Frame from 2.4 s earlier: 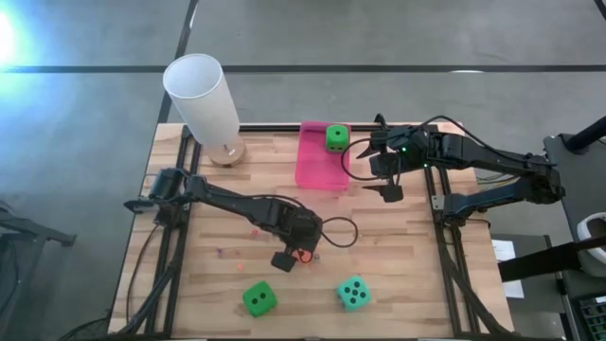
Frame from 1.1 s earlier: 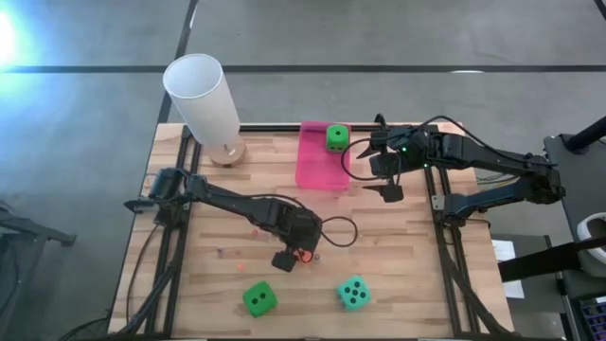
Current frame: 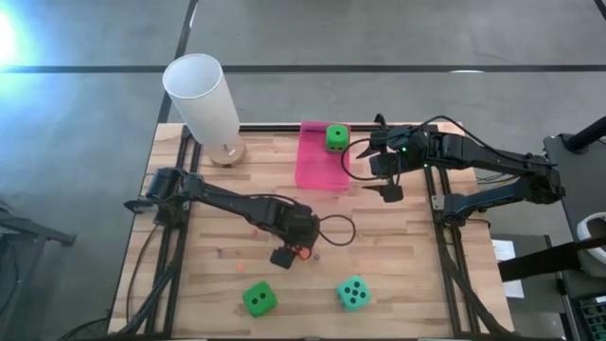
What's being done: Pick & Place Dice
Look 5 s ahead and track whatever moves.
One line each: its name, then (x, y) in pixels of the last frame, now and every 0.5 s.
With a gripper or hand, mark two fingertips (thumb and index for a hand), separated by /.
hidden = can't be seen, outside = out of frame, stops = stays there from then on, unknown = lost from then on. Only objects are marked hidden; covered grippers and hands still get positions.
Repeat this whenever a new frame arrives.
large orange die: (300, 248) (300, 234) (304, 197) (303, 188) (302, 179) (302, 173) (303, 173) (303, 172) (308, 168) (314, 154) (313, 141)
robot's left gripper: (304, 232)/(296, 251) (305, 215)/(300, 236) (303, 186)/(302, 206) (299, 167)/(300, 186) (299, 165)/(300, 185) (299, 165)/(300, 185) (300, 165)/(302, 184) (301, 164)/(302, 183) (305, 162)/(305, 182) (308, 143)/(309, 163) (308, 130)/(310, 150)
robot's right gripper: (362, 187)/(357, 160) (362, 187)/(357, 160) (362, 187)/(357, 160) (362, 187)/(357, 160) (362, 187)/(357, 160) (359, 180)/(355, 153) (359, 175)/(357, 147) stops

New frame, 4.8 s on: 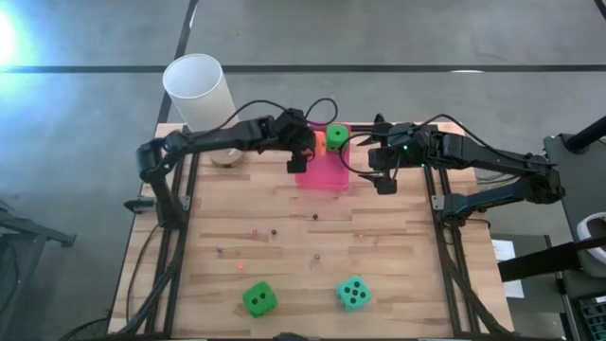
human hand: outside (278, 338)/(276, 325) (280, 326)/(276, 318) (278, 334)/(276, 321) outside outside outside outside outside outside outside
robot's left gripper: (310, 134)/(311, 153) (307, 128)/(309, 147) (307, 125)/(309, 147) (308, 123)/(310, 145) (303, 141)/(302, 165) (287, 170)/(286, 195) (274, 197)/(273, 223) stops
robot's right gripper: (359, 175)/(357, 147) (359, 175)/(357, 147) (359, 175)/(357, 147) (359, 175)/(357, 147) (359, 175)/(357, 147) (359, 175)/(357, 147) (359, 175)/(357, 147) (359, 175)/(357, 147) (359, 175)/(357, 147) (360, 186)/(359, 160) (372, 227)/(369, 199)

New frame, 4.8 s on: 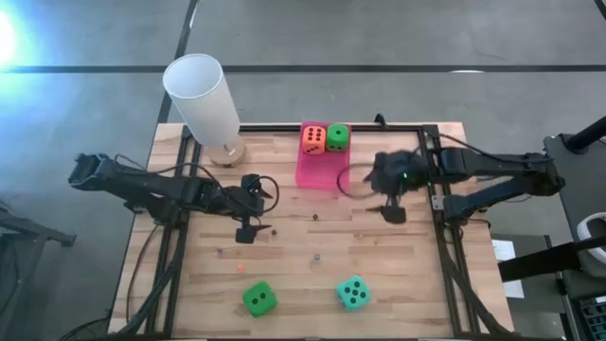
robot's right gripper: (367, 212)/(363, 185) (379, 242)/(379, 214) (369, 255)/(381, 233) (352, 277)/(368, 255) (347, 292)/(365, 272) (346, 296)/(366, 279) (344, 297)/(364, 281) (344, 297)/(364, 281) (342, 301)/(362, 284) stops

